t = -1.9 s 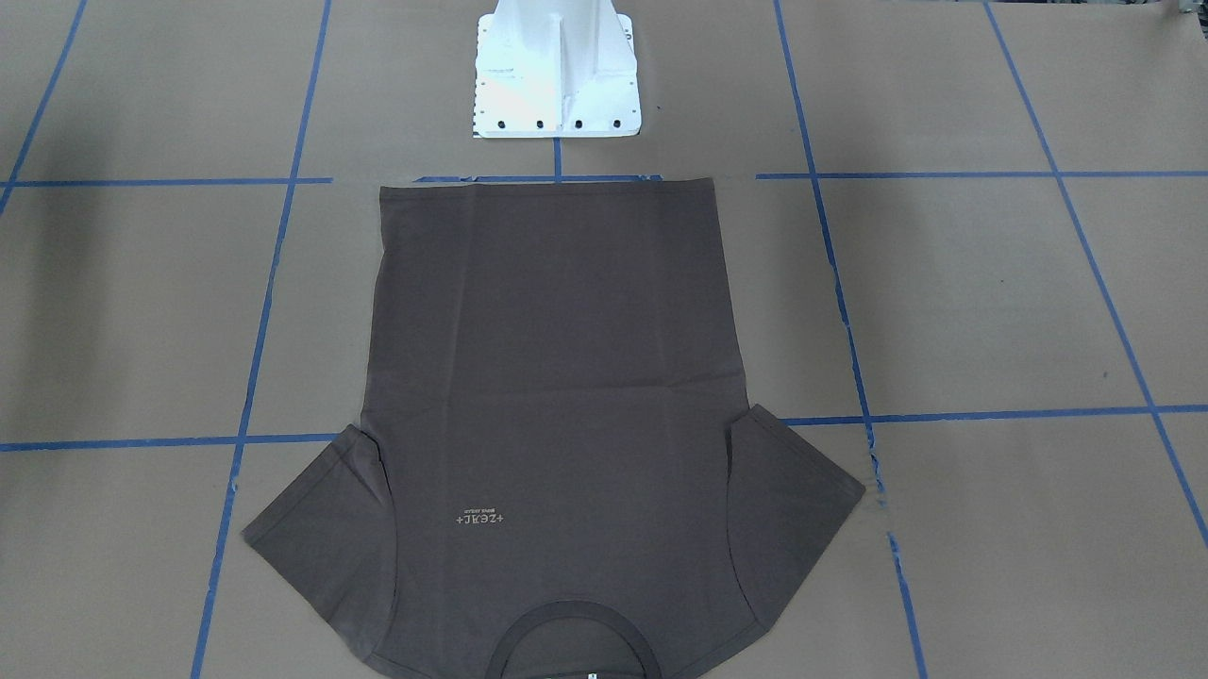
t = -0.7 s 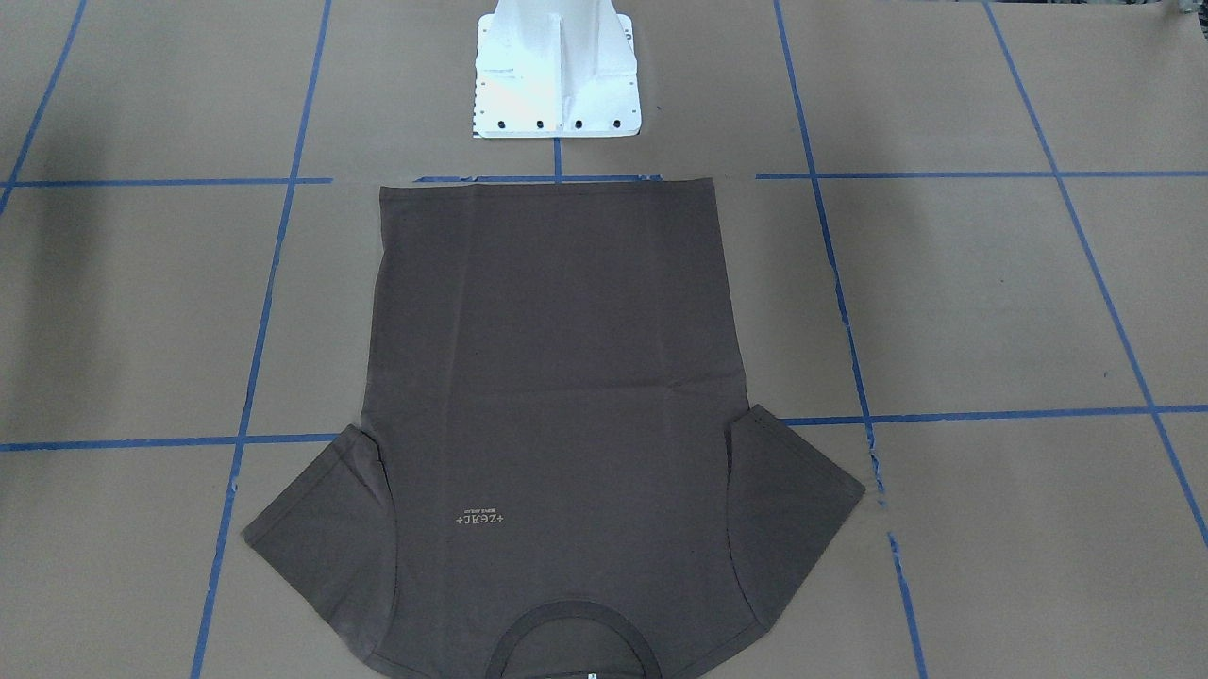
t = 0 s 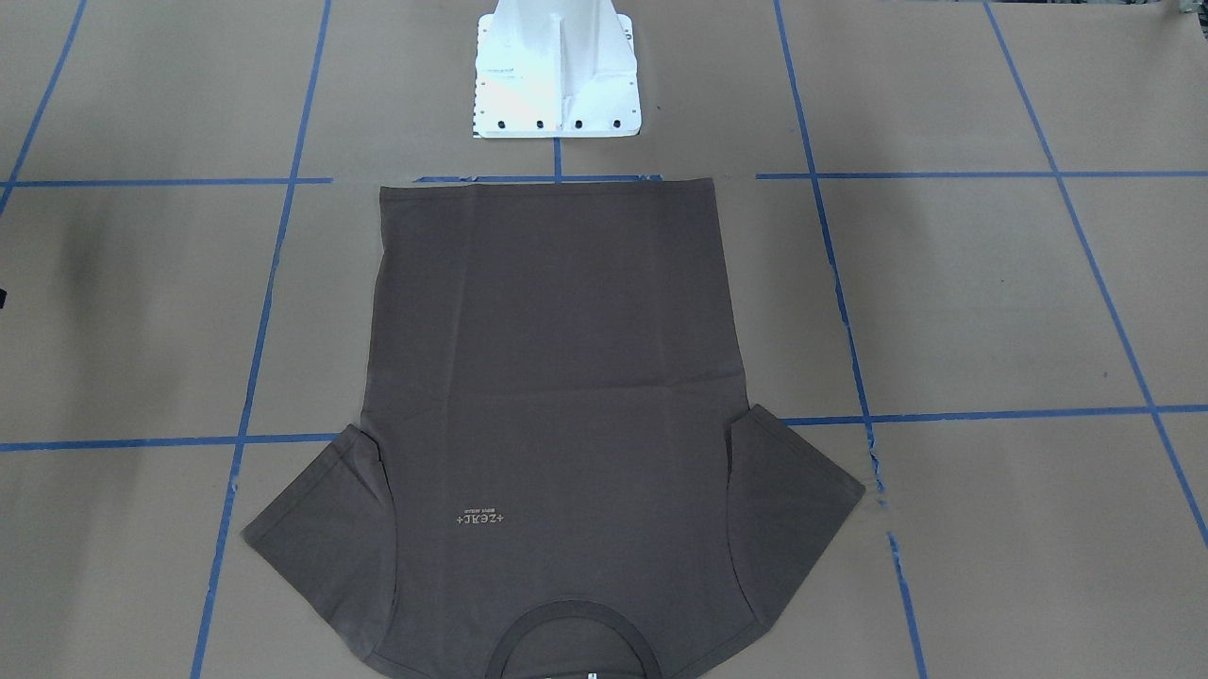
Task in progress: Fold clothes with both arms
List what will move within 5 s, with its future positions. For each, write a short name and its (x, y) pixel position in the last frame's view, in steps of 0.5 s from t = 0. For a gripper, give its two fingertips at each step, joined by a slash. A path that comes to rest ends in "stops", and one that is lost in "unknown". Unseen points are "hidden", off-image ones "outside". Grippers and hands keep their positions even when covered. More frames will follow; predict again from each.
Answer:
robot's left gripper: outside outside outside/(1206, 186) outside/(1203, 175) outside/(1204, 175) outside/(1204, 175) outside/(1203, 173) outside/(1202, 158) outside/(1199, 146) stops
robot's right gripper: (2, 303)/outside (135, 430)/(64, 426) (246, 520)/(190, 509) (274, 534)/(225, 524) (266, 536)/(236, 530) (254, 535)/(251, 534) (291, 537)/(290, 537) (403, 503)/(403, 503) (425, 519)/(425, 519) (429, 538)/(429, 537) (432, 553)/(430, 552)

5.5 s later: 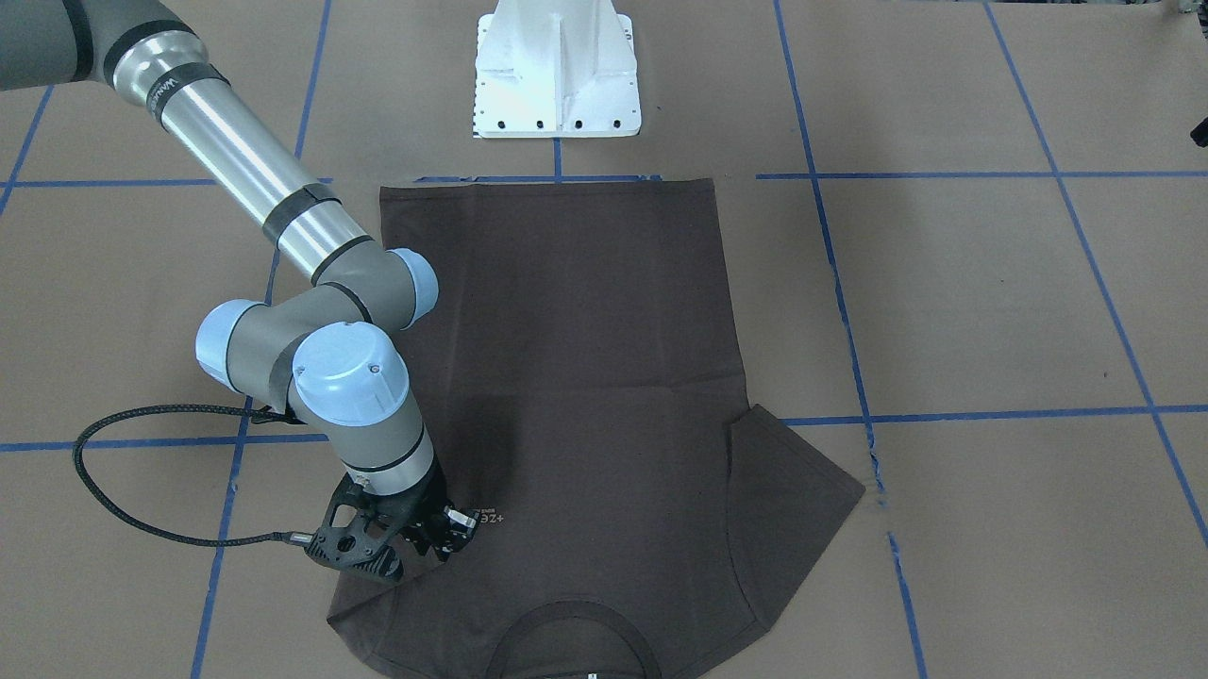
robot's left gripper: outside/(1168, 156) (1036, 256)/(969, 237) (888, 366)/(823, 358) (866, 465)/(822, 467) (867, 489)/(833, 491) (870, 490)/(837, 491) (863, 491)/(839, 492) (843, 495)/(842, 495) (860, 498)/(856, 498) (877, 497)/(850, 498) (873, 497)/(847, 497)
robot's right gripper: (464, 547)/(421, 537) (393, 432)/(329, 426) (297, 355)/(240, 352) (268, 323)/(214, 322) stops

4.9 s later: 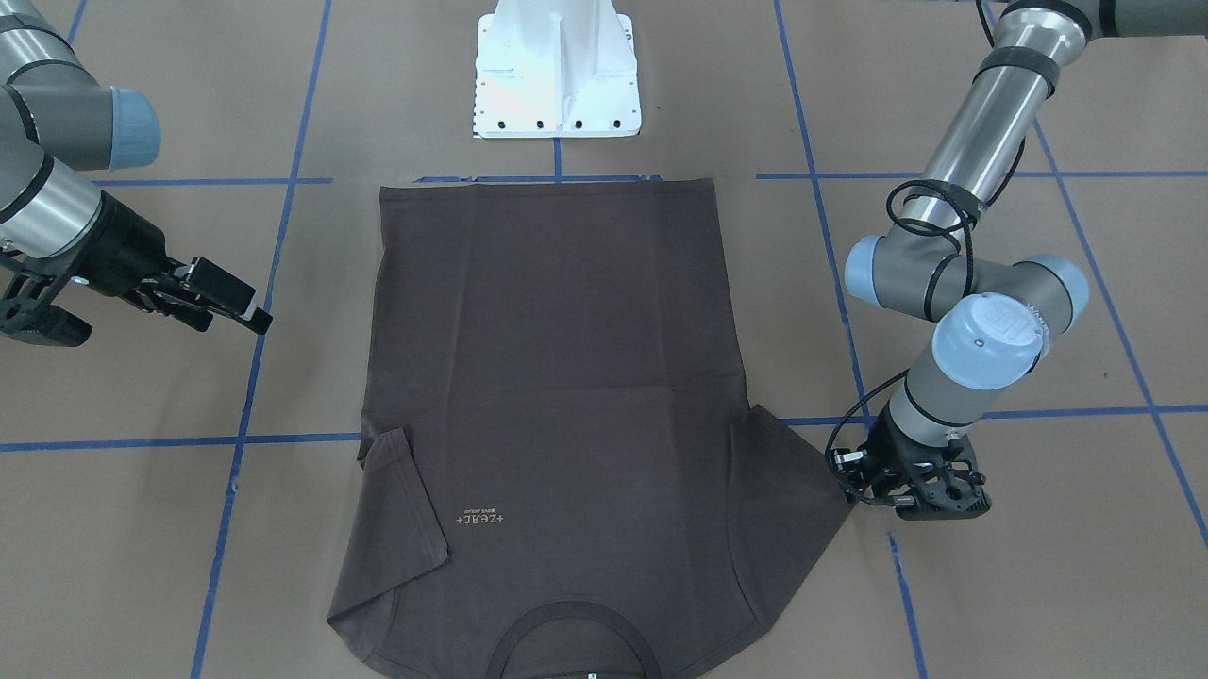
robot's left gripper: (874, 497)/(848, 497) (868, 495)/(845, 495) (853, 494)/(852, 494) (815, 485)/(814, 485) (750, 495)/(749, 495) (715, 501)/(713, 501) (702, 503)/(701, 503) (699, 506)/(698, 506) (697, 508)/(693, 509) (716, 478)/(665, 484) (723, 387)/(676, 385)
robot's right gripper: (267, 328)/(212, 326) (266, 328)/(212, 326) (267, 327)/(213, 325) (267, 328)/(212, 325) (265, 329)/(211, 326) (264, 330)/(210, 327) (264, 330)/(210, 327) (265, 330)/(211, 327) (267, 328)/(213, 326) (294, 302)/(242, 298) (378, 224)/(328, 220)

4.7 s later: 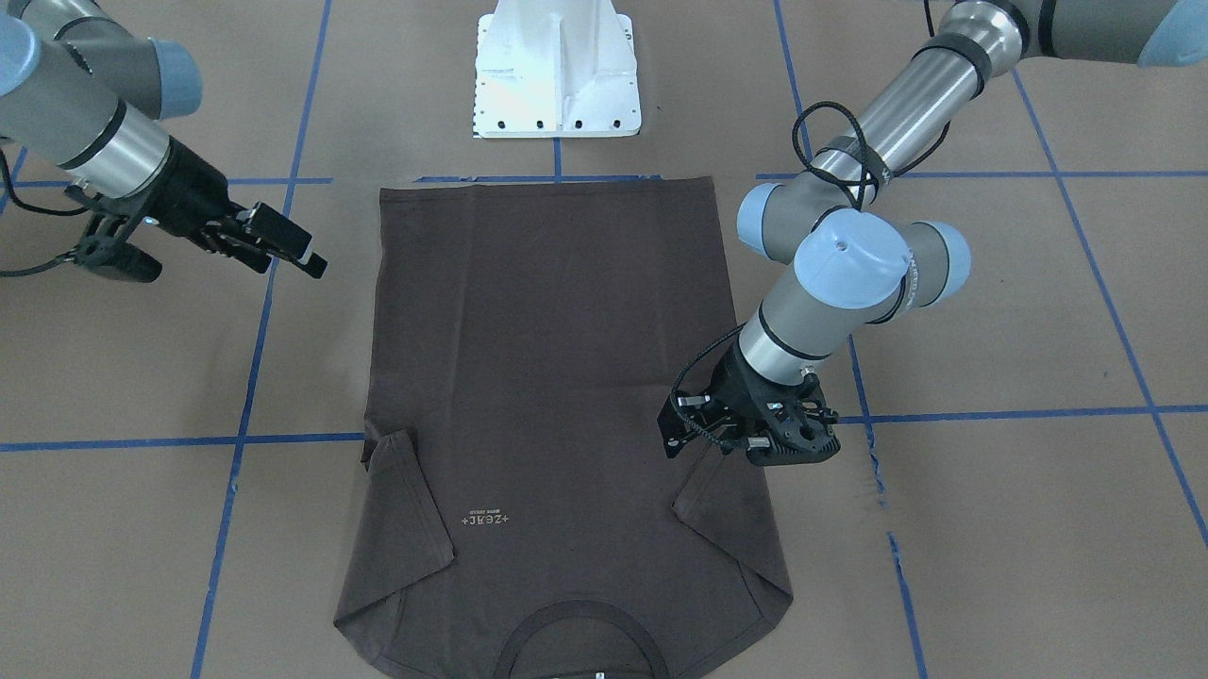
robot's left gripper: (719, 458)/(668, 462) (723, 363)/(679, 359) (736, 317)/(692, 312) (739, 309)/(694, 304) (736, 308)/(691, 302) (736, 309)/(691, 304) (734, 306)/(689, 300) (710, 242)/(669, 239) (706, 196)/(668, 200) (709, 181)/(673, 189) (714, 182)/(681, 190)
robot's right gripper: (321, 273)/(270, 269) (401, 219)/(352, 213) (432, 212)/(390, 199) (417, 213)/(379, 197) (410, 208)/(375, 192) (403, 204)/(381, 194) (392, 196)/(391, 195) (391, 179)/(390, 179) stops

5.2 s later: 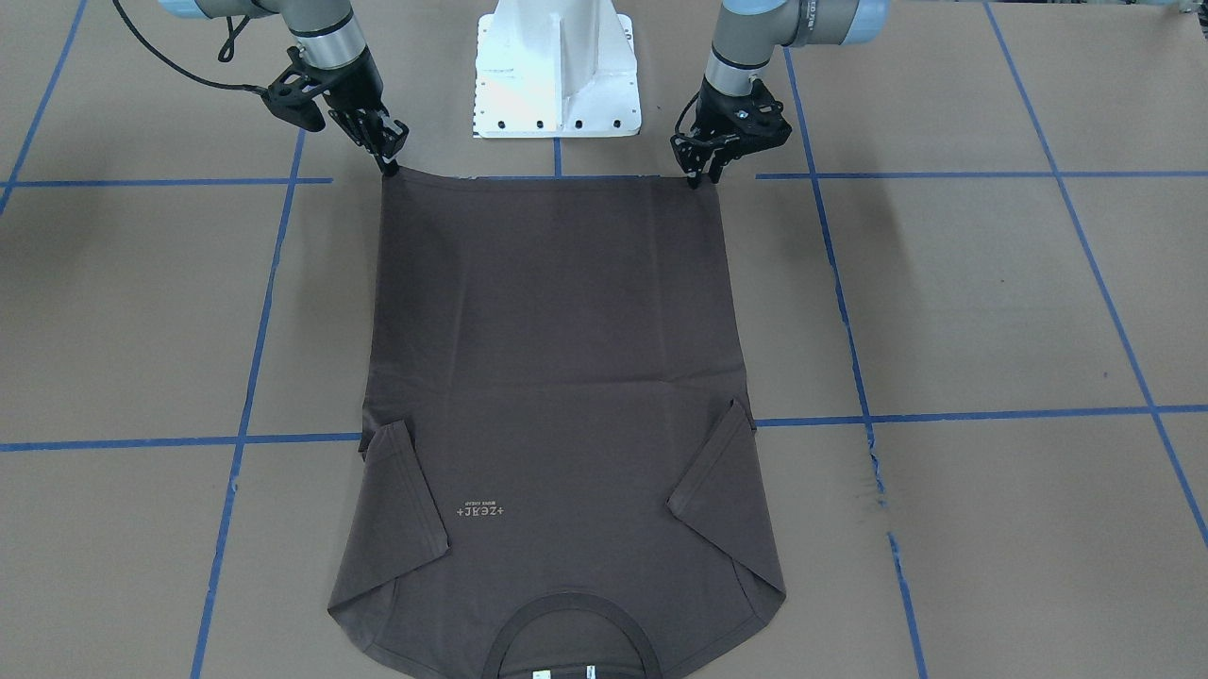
dark brown T-shirt: (557, 443) (556, 428) (555, 416) (555, 423) (555, 431) (559, 444) (564, 457) (568, 468) stops
robot's left gripper: (714, 182)/(683, 190) (699, 177)/(699, 178) (695, 143)/(695, 143) (686, 108)/(686, 108) (703, 234)/(702, 235) (748, 376)/(747, 376) (755, 466)/(755, 466) (775, 494)/(774, 495) (787, 506)/(786, 507) (789, 509)/(788, 509) (788, 505)/(768, 510)
robot's right gripper: (393, 175)/(392, 174) (392, 176)/(391, 175) (385, 144)/(384, 144) (372, 125)/(371, 124) (360, 244)/(359, 244) (337, 384)/(335, 383) (343, 474)/(341, 473) (355, 500)/(353, 499) (350, 527)/(348, 526) (347, 534)/(346, 533) (372, 533)/(349, 518)

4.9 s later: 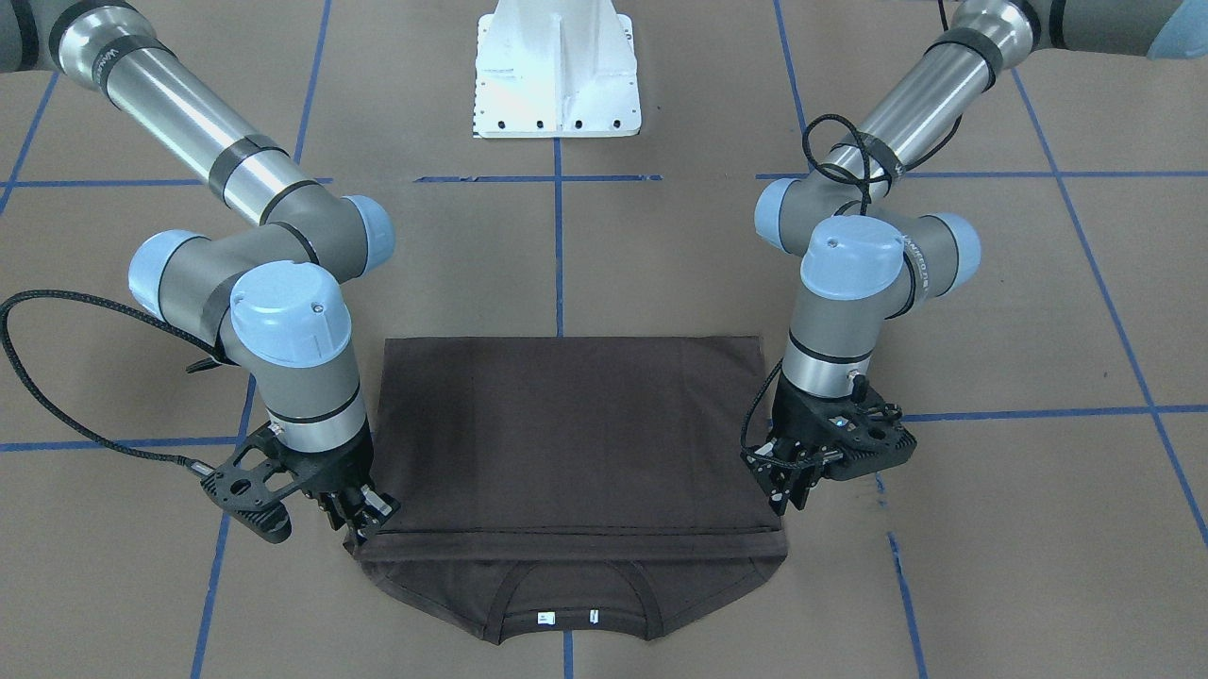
dark brown T-shirt: (570, 477) (570, 477) (570, 477) (570, 477) (570, 477) (570, 477) (570, 477) (532, 393) (494, 307) (464, 241) (464, 241)
robot's left gripper: (791, 507)/(774, 512) (770, 485)/(744, 489) (766, 477)/(740, 481) (761, 473)/(735, 478) (761, 472)/(736, 476) (765, 472)/(740, 477) (768, 471)/(743, 476) (747, 453)/(721, 455) (726, 415)/(695, 415) (713, 359)/(681, 359) (700, 248)/(671, 249)
robot's right gripper: (367, 537)/(346, 523) (394, 434)/(368, 420) (406, 363)/(375, 346) (408, 352)/(375, 334) (409, 344)/(389, 333) (401, 335)/(401, 335) (396, 305)/(396, 305) (412, 159)/(412, 159) (420, 49)/(410, 46) (432, 81)/(392, 68) (410, 163)/(369, 145)

